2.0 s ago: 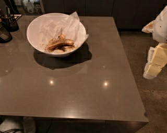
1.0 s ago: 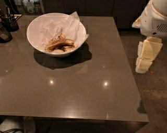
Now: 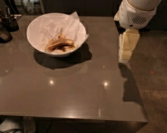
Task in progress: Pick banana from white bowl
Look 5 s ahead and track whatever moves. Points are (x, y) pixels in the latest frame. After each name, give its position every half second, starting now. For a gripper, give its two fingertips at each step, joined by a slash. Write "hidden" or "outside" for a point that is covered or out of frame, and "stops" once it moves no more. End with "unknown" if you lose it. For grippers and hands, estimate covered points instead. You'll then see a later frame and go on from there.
robot gripper: (123, 61)/(115, 19) (115, 55)/(105, 13) (108, 50)/(98, 8) (100, 44)/(90, 4) (89, 36)/(81, 1) (83, 41)/(77, 8) (78, 43)/(74, 15) (73, 42)/(70, 19) (68, 41)/(66, 22) (64, 42)/(62, 26) (61, 45)/(60, 30)

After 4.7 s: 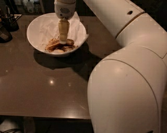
brown overripe banana: (60, 44) (60, 44) (60, 44) (60, 44) (60, 44) (60, 44) (60, 44) (61, 44) (62, 42) (61, 41) (55, 43)
robot gripper: (63, 43)/(61, 28) (61, 45)/(60, 31) (60, 47)/(60, 33) (60, 48)/(60, 35) (60, 50)/(60, 37) (61, 50)/(61, 40) (62, 49)/(62, 42) (63, 48)/(63, 42) (65, 45)/(65, 40) (63, 45)/(64, 39) (59, 48)/(59, 41)

